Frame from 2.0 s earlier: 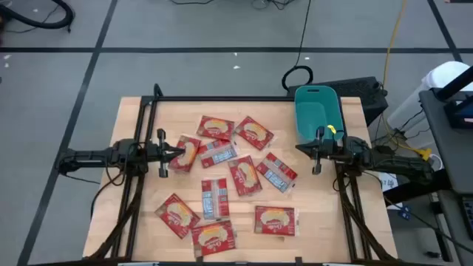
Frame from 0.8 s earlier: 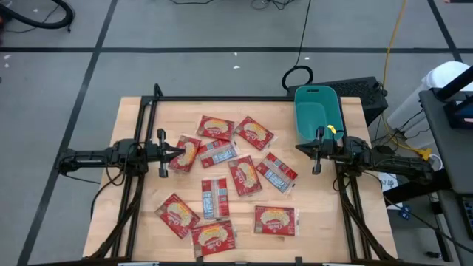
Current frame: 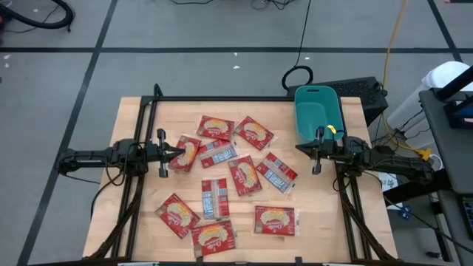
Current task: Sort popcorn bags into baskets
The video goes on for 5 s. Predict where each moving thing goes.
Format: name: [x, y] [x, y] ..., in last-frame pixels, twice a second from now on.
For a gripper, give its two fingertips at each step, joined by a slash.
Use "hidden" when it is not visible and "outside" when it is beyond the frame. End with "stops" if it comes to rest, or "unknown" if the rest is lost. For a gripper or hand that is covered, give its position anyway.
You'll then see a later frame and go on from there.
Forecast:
robot's left gripper: [185, 151]/[186, 152] [185, 151]/[186, 152] [185, 151]/[186, 152] [185, 151]/[186, 152] [185, 150]/[185, 151] [185, 150]/[185, 151] [180, 142]/[180, 143] [179, 132]/[179, 133] [200, 148]/[200, 149] [210, 159]/[210, 160] [215, 162]/[215, 163]
robot's right gripper: [295, 148]/[295, 148] [295, 148]/[295, 148] [295, 148]/[295, 148] [296, 146]/[296, 146] [302, 136]/[302, 136] [282, 136]/[282, 136] [272, 147]/[272, 147] [270, 165]/[270, 165] [282, 188]/[283, 182] [288, 197]/[289, 188] [289, 193]/[287, 183]

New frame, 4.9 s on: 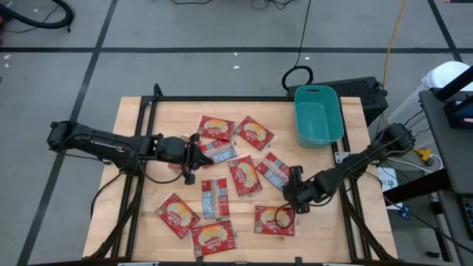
red popcorn bag: [276, 173] [276, 174] [273, 167] [268, 160] [264, 153] [258, 150] [236, 140] [219, 137] [217, 140] [220, 141] [227, 142]
robot's left gripper: [214, 162]/[214, 163] [216, 163]/[216, 164] [222, 167]/[222, 169] [242, 156]/[242, 168] [256, 149]/[257, 160] [259, 150]/[259, 153] [231, 137]/[231, 137] [216, 137]/[217, 138] [215, 135]/[215, 137] [219, 140]/[219, 141] [226, 142]/[226, 144]
robot's right gripper: [289, 195]/[287, 185] [287, 189]/[286, 186] [280, 180]/[280, 180] [271, 165]/[271, 165] [267, 157]/[267, 157] [263, 153]/[263, 153] [262, 144]/[263, 141] [250, 146]/[254, 139] [239, 149]/[243, 140] [236, 155]/[238, 144] [237, 148]/[237, 146]

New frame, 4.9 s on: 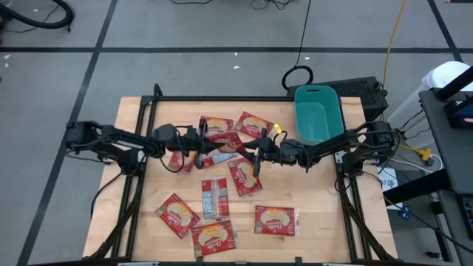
red popcorn bag: [225, 143] [234, 137] [267, 109] [294, 95] [303, 101] [301, 107] [308, 110] [310, 117] [307, 122] stops
robot's right gripper: [236, 150]/[238, 145] [250, 139]/[251, 138] [283, 111]/[283, 111] [301, 109]/[301, 108] [314, 115]/[314, 114] [310, 121]/[311, 121] [318, 125]/[318, 125] [313, 126]/[317, 126] [311, 122]/[317, 122] [286, 118]/[291, 117] [264, 131]/[265, 130]

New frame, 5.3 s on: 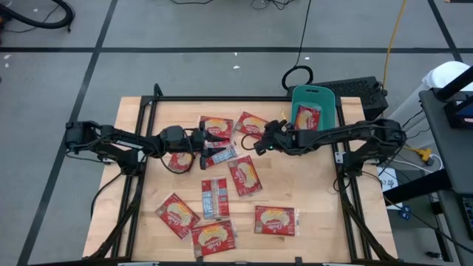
red popcorn bag: [255, 127] [255, 127] [255, 127] [255, 127] [255, 126] [256, 123] [259, 121] [263, 122] stops
robot's left gripper: [226, 140]/[226, 148] [226, 141]/[226, 149] [226, 139]/[226, 147] [226, 139]/[226, 147] [226, 140]/[226, 148] [226, 140]/[226, 148] [225, 140]/[226, 148] [225, 140]/[226, 147] [222, 129]/[225, 136] [210, 134]/[213, 141] [194, 146]/[198, 152]
robot's right gripper: [265, 133]/[265, 133] [271, 136]/[271, 136] [256, 128]/[256, 128] [257, 141]/[257, 141] [263, 134]/[263, 134] [261, 126]/[261, 126] [265, 122]/[265, 122] [261, 119]/[261, 119] [249, 128]/[249, 128] [240, 145]/[240, 145] [238, 148]/[238, 148]

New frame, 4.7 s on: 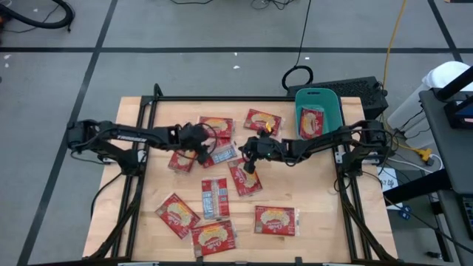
red popcorn bag: [185, 154] [185, 154] [185, 154] [185, 153] [187, 152] [198, 150] [215, 153] [231, 164] [240, 170] [242, 167] [247, 149]
robot's left gripper: [203, 141]/[207, 147] [194, 154]/[198, 160] [187, 173]/[192, 183] [184, 164]/[190, 175] [182, 165]/[182, 166] [192, 163]/[192, 163] [205, 162]/[205, 162] [222, 173]/[222, 173] [226, 176]/[225, 176] [224, 170]/[224, 170] [215, 145]/[216, 153]
robot's right gripper: [238, 148]/[238, 148] [237, 152]/[237, 152] [236, 155]/[236, 155] [238, 159]/[238, 159] [236, 159]/[236, 159] [234, 155]/[234, 155] [234, 152]/[234, 151] [238, 157]/[236, 153] [244, 167]/[240, 162] [244, 170]/[242, 168] [245, 155]/[245, 154]

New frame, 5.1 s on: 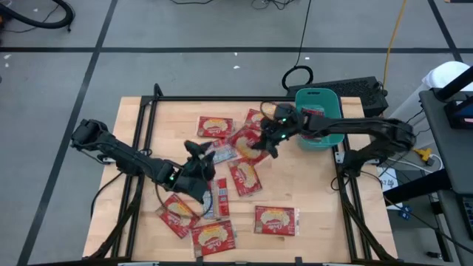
red popcorn bag: [248, 145] [287, 107] [310, 99] [309, 110] [308, 120] [310, 123] stops
red popcorn bag: [216, 127] [216, 127] [216, 127] [216, 127] [216, 127] [216, 127] [216, 127] [216, 127] [216, 126] [219, 122] [226, 113]
robot's left gripper: [212, 140]/[215, 149] [212, 130]/[216, 138] [222, 138]/[225, 144] [223, 140]/[225, 146] [224, 140]/[226, 146] [224, 139]/[226, 145] [213, 139]/[216, 146] [201, 126]/[206, 136] [199, 125]/[202, 135] [206, 128]/[206, 128] [215, 122]/[215, 123]
robot's right gripper: [251, 147]/[251, 147] [290, 111]/[291, 111] [312, 103]/[313, 103] [312, 113]/[314, 113] [311, 119]/[313, 118] [306, 110]/[311, 108] [274, 126]/[276, 120] [255, 147]/[257, 141] [251, 151]/[253, 144] [254, 138]/[258, 134] [250, 135]/[254, 132]

